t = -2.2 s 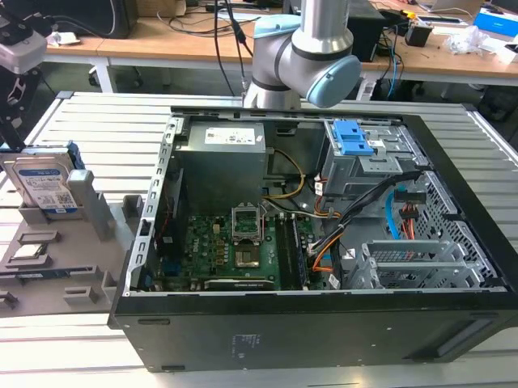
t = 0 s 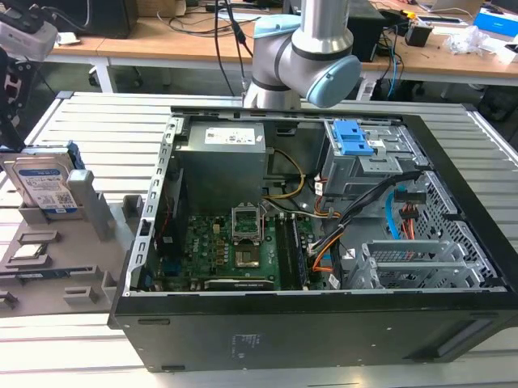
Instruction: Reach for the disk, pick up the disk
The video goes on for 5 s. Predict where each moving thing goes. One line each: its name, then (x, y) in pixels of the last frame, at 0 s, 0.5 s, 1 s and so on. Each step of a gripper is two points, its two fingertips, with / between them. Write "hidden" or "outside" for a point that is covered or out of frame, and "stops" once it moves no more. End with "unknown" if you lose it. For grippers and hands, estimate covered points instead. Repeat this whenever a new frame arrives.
gripper: (11, 142)/(11, 142) (11, 142)/(10, 142) (10, 142)/(10, 143) (10, 143)/(10, 143) (10, 143)/(9, 143) (9, 143)/(9, 143) (9, 143)/(9, 144) (9, 143)/(9, 144) (7, 143)/(7, 144) outside outside

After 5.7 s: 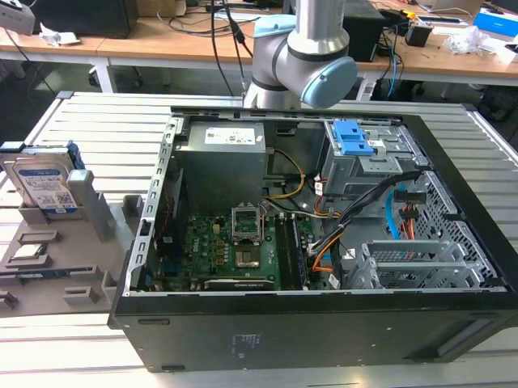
gripper: outside outside outside outside (3, 122)/outside (5, 119)/outside (9, 124)/outside (15, 134)/(1, 154) (17, 138)/(4, 158) (21, 145)/(9, 165) (24, 149)/(12, 169)

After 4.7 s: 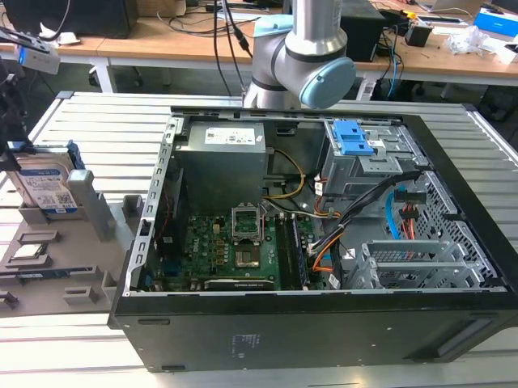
gripper: (22, 146)/(10, 166) (25, 150)/(13, 170) (27, 154)/(16, 173) (29, 156)/(17, 175) (29, 156)/(17, 176) (29, 157)/(17, 176) (27, 161)/(20, 173) stops

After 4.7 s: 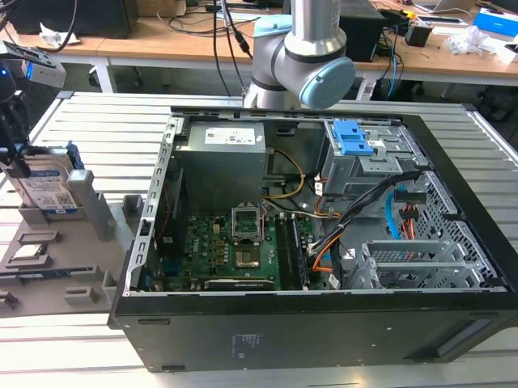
hard disk in blue caddy: (48, 183) (47, 182) (46, 180) (45, 177) (43, 174) (42, 170) (40, 165) (38, 159) (35, 154) (33, 148) (31, 143)
gripper: (27, 162)/(19, 174) (26, 161)/(19, 173) (24, 158)/(17, 170) (23, 154)/(15, 166) (21, 151)/(13, 163) (19, 148)/(11, 160) (17, 143)/(9, 155) (13, 136)/(5, 148) (9, 129)/(0, 141) (7, 124)/outside (4, 118)/outside

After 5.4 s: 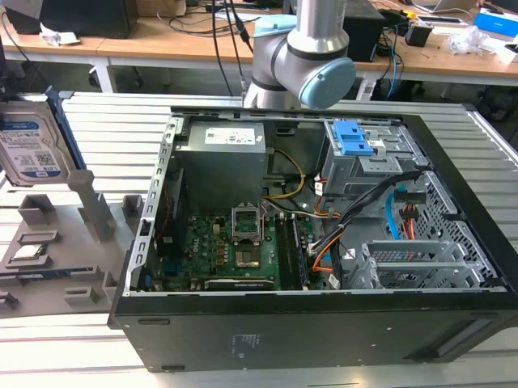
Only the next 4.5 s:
hard disk in blue caddy: (29, 139) (27, 134) (25, 128) (23, 122) (21, 117) (19, 111) (16, 105) (14, 100) (12, 94) (10, 88)
gripper: (1, 113)/outside outside outside outside outside outside outside outside outside outside

